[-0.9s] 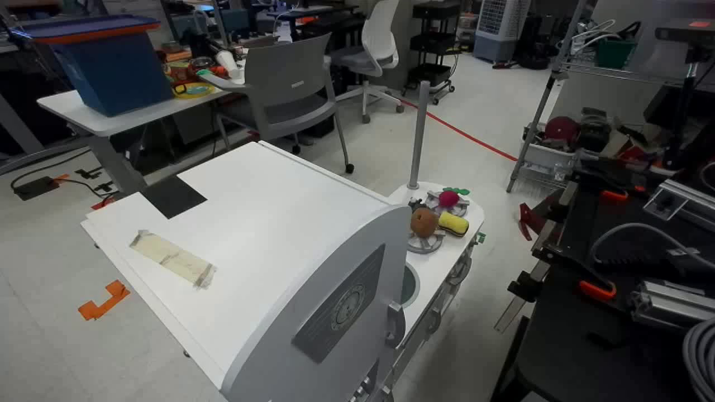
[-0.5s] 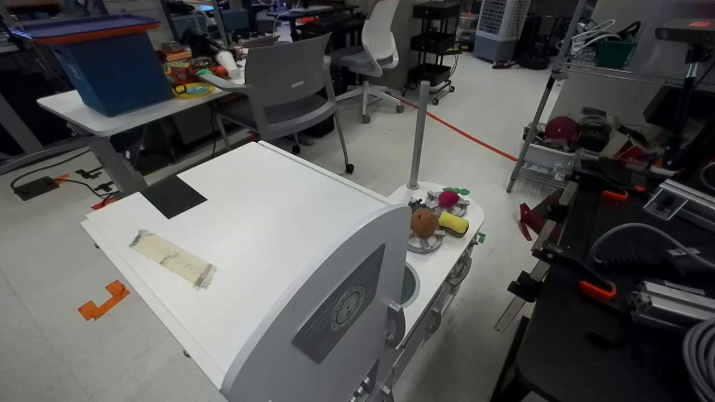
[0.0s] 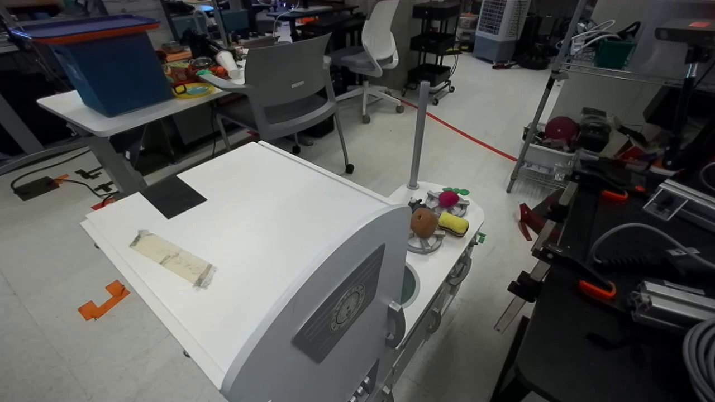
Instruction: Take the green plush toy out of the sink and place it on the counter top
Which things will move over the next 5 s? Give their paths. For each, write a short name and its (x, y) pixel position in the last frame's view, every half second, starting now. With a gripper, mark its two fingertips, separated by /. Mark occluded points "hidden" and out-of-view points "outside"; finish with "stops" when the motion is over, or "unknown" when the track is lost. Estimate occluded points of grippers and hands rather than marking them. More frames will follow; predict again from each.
gripper: outside (476, 77)/(453, 95) (444, 155)/(426, 177) (429, 212)/(418, 235) (413, 241)/(406, 266) (400, 257)/(398, 282) (392, 260)/(391, 286) (393, 273)/(395, 301) (388, 271)/(389, 289) (386, 276)/(387, 281) (391, 287)/(391, 290)

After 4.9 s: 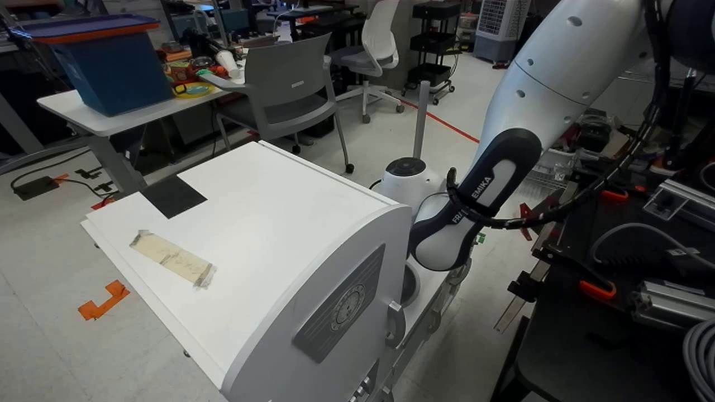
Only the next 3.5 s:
green plush toy: hidden (407, 288) (410, 259) (413, 242) (408, 242) (403, 242) (400, 247) (400, 248)
gripper: (389, 283)/(389, 286) (402, 279)/(402, 282) (411, 249)/(411, 251) (413, 234)/(413, 236) (407, 234)/(406, 236) (398, 233)/(395, 242) (395, 226)/(386, 246) (394, 224)/(385, 245)

